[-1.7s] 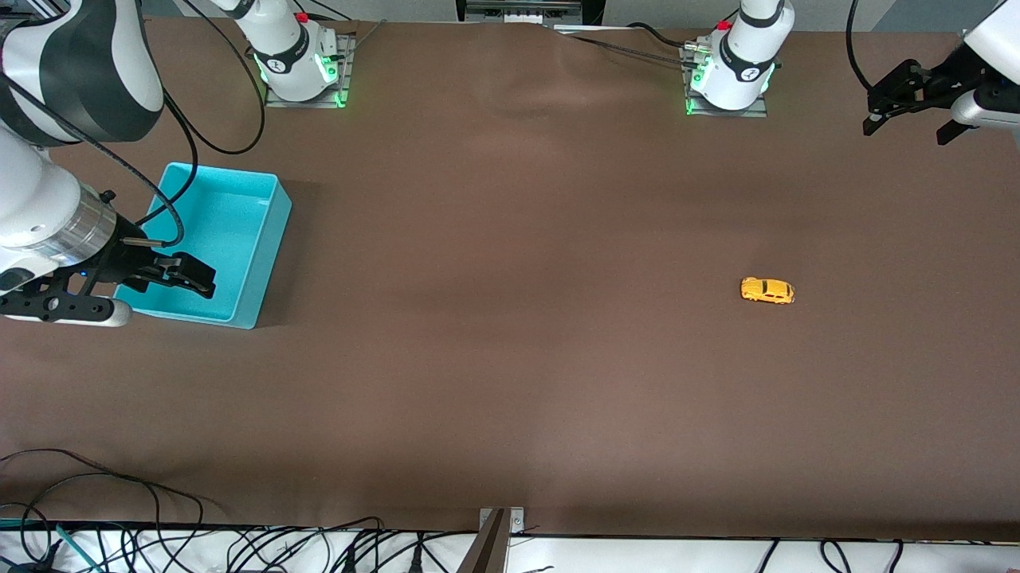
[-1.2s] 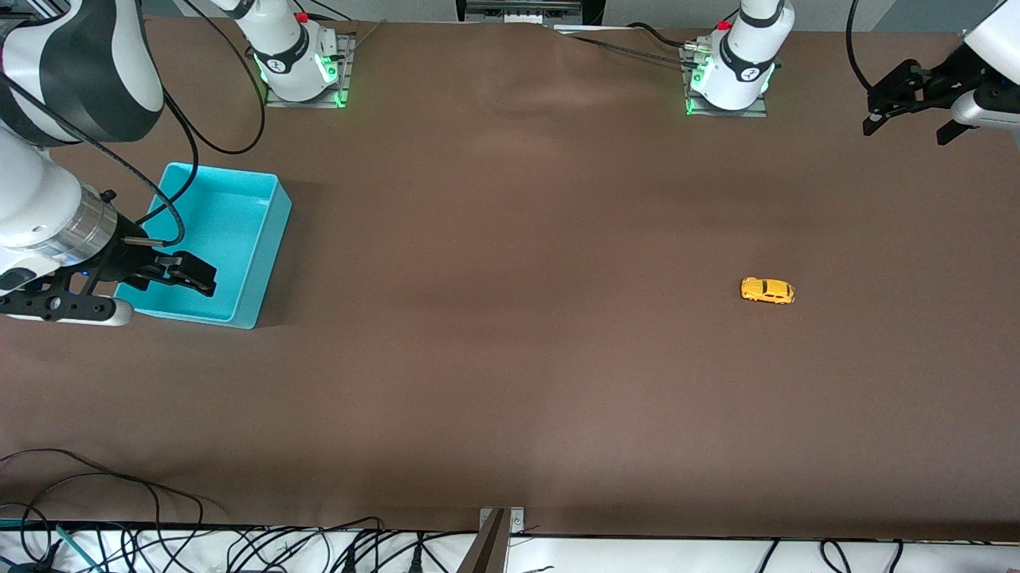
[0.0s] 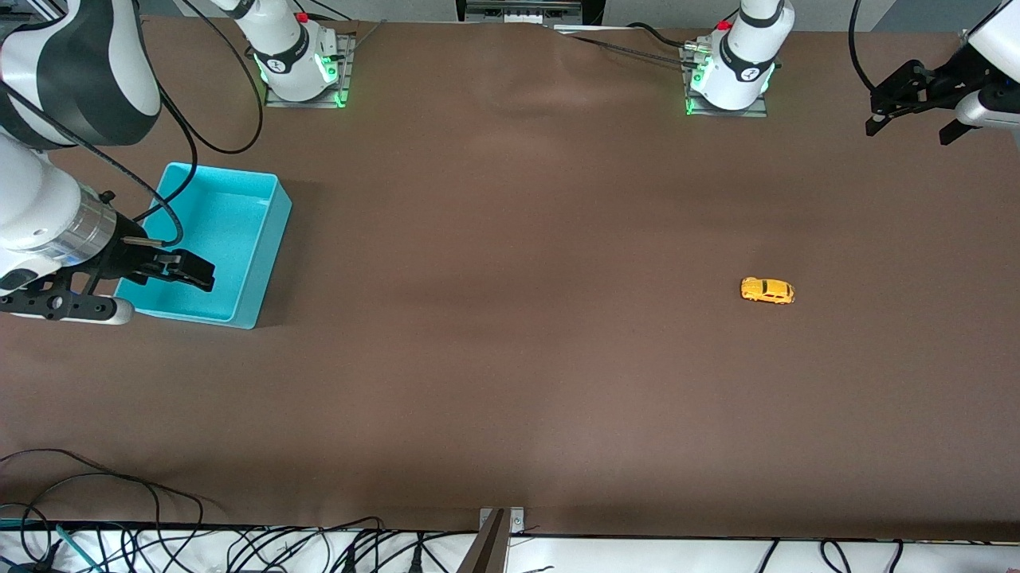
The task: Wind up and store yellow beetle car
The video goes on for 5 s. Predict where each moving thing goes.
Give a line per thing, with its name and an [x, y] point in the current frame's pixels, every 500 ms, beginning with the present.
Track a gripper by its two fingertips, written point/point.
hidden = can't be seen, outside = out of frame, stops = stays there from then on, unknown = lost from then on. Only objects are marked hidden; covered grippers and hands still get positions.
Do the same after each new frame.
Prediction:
robot's left gripper: [871, 129]/[938, 138] [872, 130]/[940, 138] [873, 130]/[940, 138] [875, 134]/[943, 142] [873, 162]/[939, 170] [855, 205]/[916, 210] [849, 230]/[906, 233] [805, 255]/[855, 258] [779, 250]/[824, 254] [777, 242]/[815, 265] [777, 249]/[797, 286]
robot's right gripper: [149, 279]/[208, 284] [150, 279]/[209, 284] [150, 279]/[209, 284] [151, 278]/[209, 284] [154, 276]/[212, 282] [155, 277]/[212, 283] [153, 277]/[211, 283] [153, 277]/[210, 283] [153, 278]/[210, 284] [144, 281]/[201, 288] [131, 292]/[189, 299]

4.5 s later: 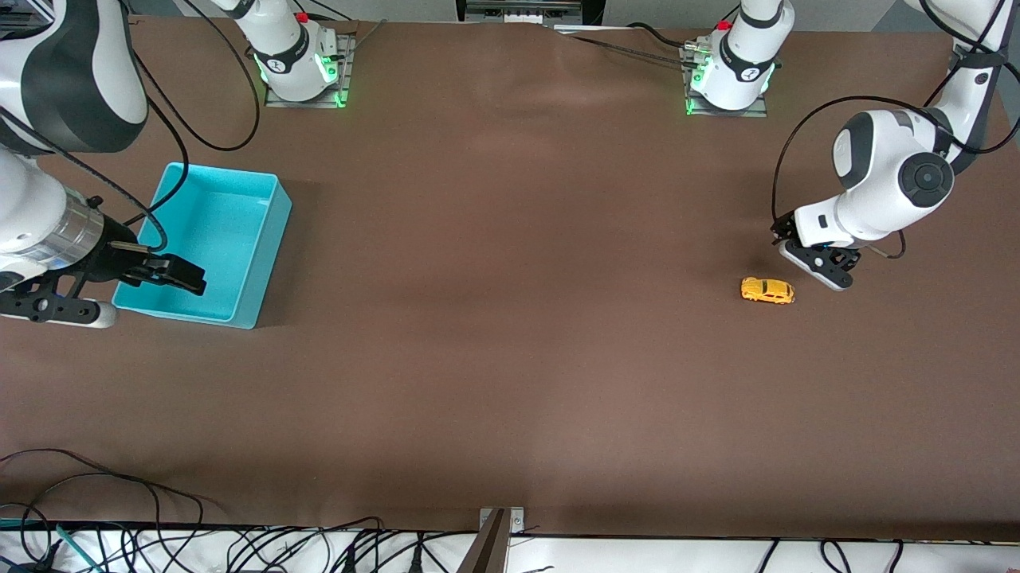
yellow beetle toy car: [767, 290] [767, 290] [767, 290] [767, 290] [764, 294] [758, 295] [756, 294] [775, 296] [814, 296] [846, 295] [843, 292]
robot's left gripper: [777, 241]/[814, 266] [777, 250]/[797, 287] [772, 262]/[778, 300] [767, 275]/[770, 299] [768, 284]/[770, 301] [757, 286]/[759, 302] [754, 285]/[755, 300] [774, 286]/[775, 301] [824, 287]/[826, 303] [848, 286]/[851, 302] [848, 286]/[851, 302]

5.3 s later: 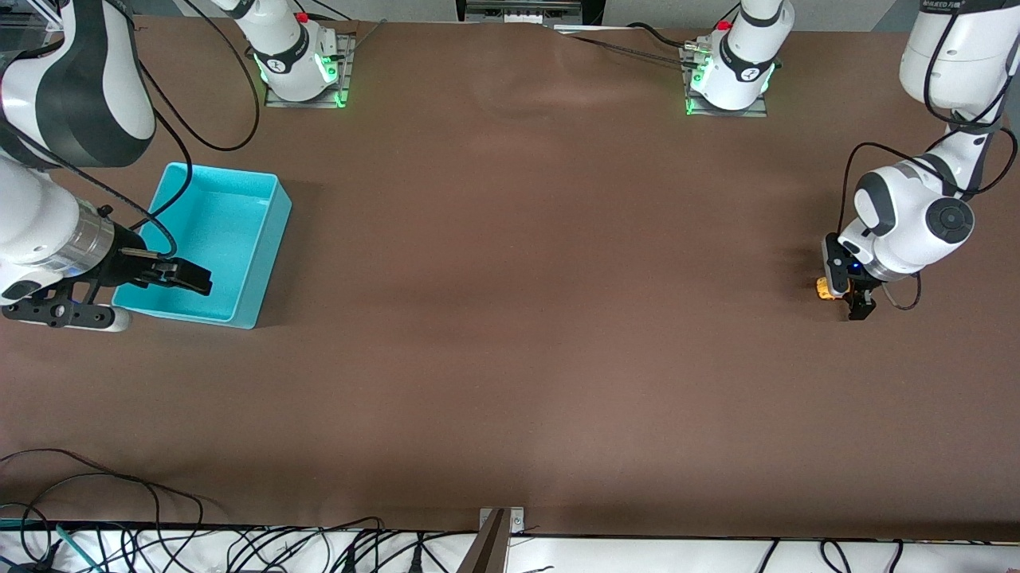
yellow beetle toy car: [841, 290] [749, 291] [576, 298] [368, 312] [287, 320] [287, 320] [287, 320] [287, 320] [287, 320] [279, 326] [270, 334]
robot's left gripper: [835, 275]/[840, 304] [836, 272]/[843, 309] [842, 276]/[849, 314] [852, 278]/[861, 316] [851, 277]/[860, 315] [858, 279]/[868, 318] [885, 253]/[899, 295] [905, 222]/[930, 267] [933, 166]/[985, 212] [912, 137]/[978, 165] [905, 149]/[972, 162]
robot's right gripper: [150, 282]/[206, 288] [153, 283]/[209, 290] [153, 283]/[209, 290] [154, 284]/[209, 290] [156, 285]/[211, 290] [188, 317]/[239, 291] [241, 327]/[265, 284] [274, 341]/[282, 299] [281, 345]/[287, 304] [286, 335]/[290, 312] [267, 343]/[273, 323]

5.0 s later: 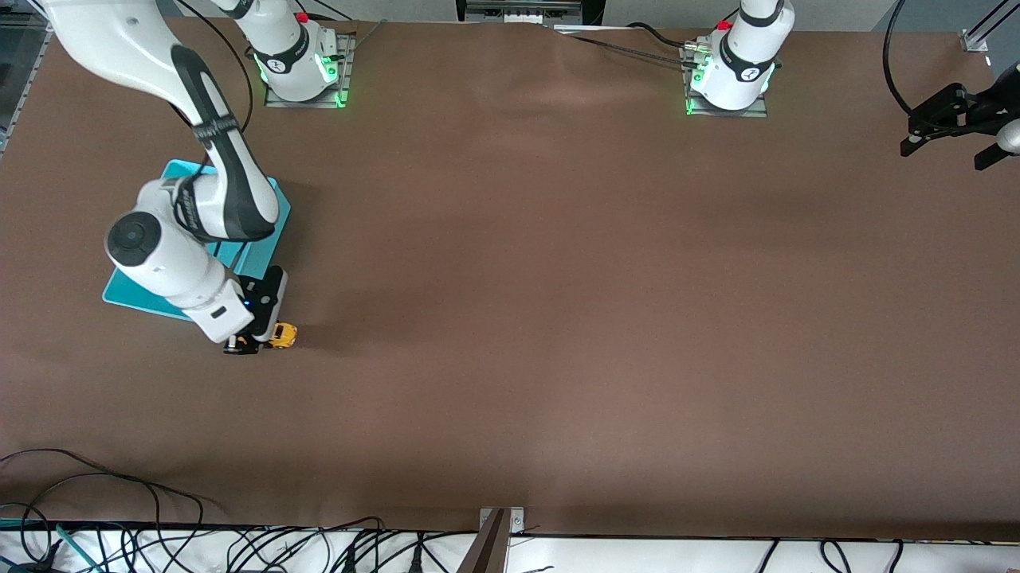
yellow beetle toy car: [269, 334] [225, 278] [181, 229] [204, 226] stops
robot's left gripper: [905, 150]/[973, 163] [904, 155]/[972, 168] [903, 161]/[971, 171] [897, 161]/[964, 169] [880, 159]/[948, 170] [868, 166]/[937, 178] stops
robot's right gripper: [267, 343]/[272, 323] [210, 284]/[222, 263] [172, 234]/[190, 219] [197, 228]/[215, 218] [200, 227]/[218, 219] [189, 232]/[221, 219] [140, 247]/[185, 235] [83, 251]/[140, 246] [89, 235]/[149, 234] [77, 238]/[139, 237] [70, 239]/[133, 238]

